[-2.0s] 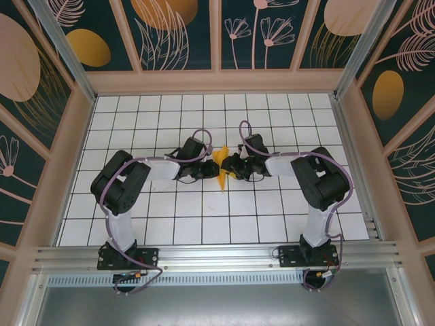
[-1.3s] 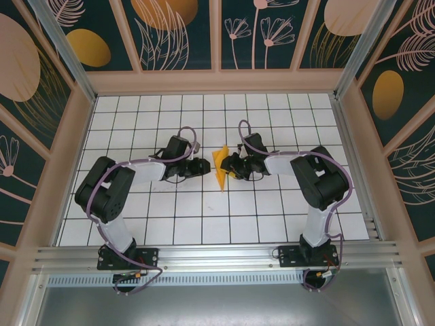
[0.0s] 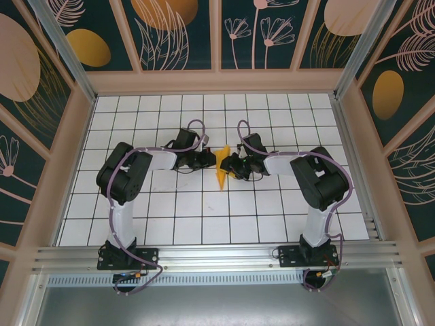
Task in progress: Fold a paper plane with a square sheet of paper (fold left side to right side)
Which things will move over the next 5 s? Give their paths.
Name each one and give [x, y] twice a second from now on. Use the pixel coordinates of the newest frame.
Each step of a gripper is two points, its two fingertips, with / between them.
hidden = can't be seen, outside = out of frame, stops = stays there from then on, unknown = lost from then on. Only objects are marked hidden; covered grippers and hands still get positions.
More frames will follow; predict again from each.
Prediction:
robot's right gripper: [221, 169]/[227, 173] [228, 169]/[235, 173] [216, 173]/[220, 175] [214, 178]/[218, 180] [215, 179]/[219, 181] [216, 179]/[220, 182] [216, 180]/[220, 182] [214, 174]/[218, 176] [214, 180]/[218, 182] [214, 183]/[219, 186] [214, 184]/[218, 186]

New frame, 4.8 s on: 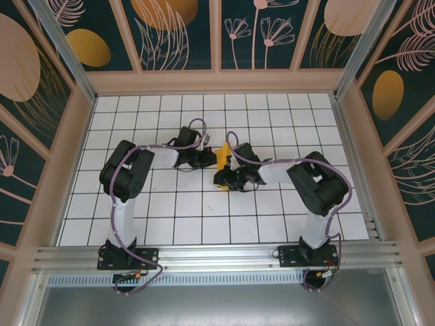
robot's left gripper: [217, 162]/[217, 162] [217, 162]/[217, 162] [217, 162]/[217, 162] [216, 162]/[217, 162] [216, 162]/[217, 162] [216, 162]/[217, 162] [216, 162]/[217, 162] [201, 168]/[206, 166] [221, 176]/[226, 175] [225, 176]/[229, 175] [225, 180]/[230, 179]
robot's right gripper: [214, 184]/[219, 186] [213, 182]/[217, 184] [214, 187]/[219, 189] [223, 162]/[227, 164] [218, 156]/[222, 158] [220, 159]/[224, 161] stops

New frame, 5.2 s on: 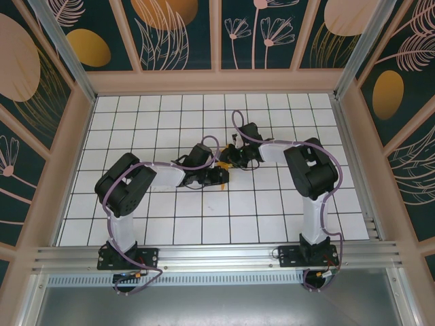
robot's left gripper: [225, 180]/[229, 180] [225, 180]/[228, 180] [225, 181]/[228, 180] [225, 181]/[228, 180] [225, 181]/[227, 180] [225, 181]/[227, 180] [225, 181]/[227, 181] [225, 190]/[227, 190] [220, 193]/[224, 193] [188, 158]/[206, 158] [175, 155]/[197, 154]
robot's right gripper: [221, 160]/[224, 162] [221, 157]/[225, 159] [228, 142]/[232, 144] [236, 146]/[239, 147] [224, 166]/[225, 166] [223, 161]/[224, 161] [224, 154]/[225, 155] [224, 154]/[225, 154] [224, 145]/[228, 146] [226, 144]/[237, 146] [229, 163]/[231, 164]

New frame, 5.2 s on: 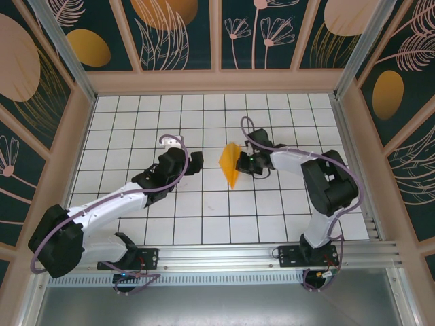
orange folded paper: [230, 163] [240, 164] [240, 164] [238, 162] [234, 153] [221, 144] stops
robot's left gripper: [175, 155]/[197, 154] [175, 155]/[198, 153] [175, 155]/[198, 153] [174, 156]/[198, 154] [174, 156]/[198, 154] [171, 155]/[195, 153] [171, 156]/[195, 154] [172, 157]/[196, 155] [160, 153]/[182, 146] [125, 141]/[148, 131] [111, 153]/[136, 145]
robot's right gripper: [237, 168]/[239, 168] [248, 163]/[255, 166] [232, 166]/[244, 167] [235, 171]/[246, 171] [239, 165]/[240, 165] [223, 147]/[224, 147] [222, 149]/[224, 149] [220, 150]/[226, 149] [222, 140]/[238, 139] [276, 140]/[301, 144] [294, 156]/[317, 162]

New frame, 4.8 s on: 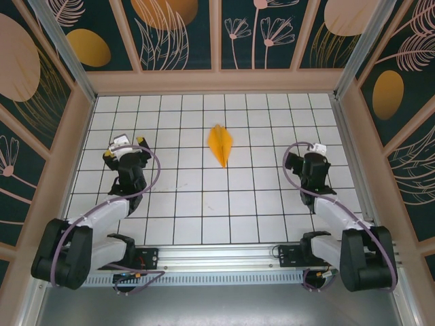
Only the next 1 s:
robot's left gripper: [112, 149]/[137, 139] [115, 155]/[140, 150] [111, 148]/[136, 143]
robot's right gripper: [294, 154]/[318, 160] [292, 148]/[315, 152] [294, 146]/[316, 149]

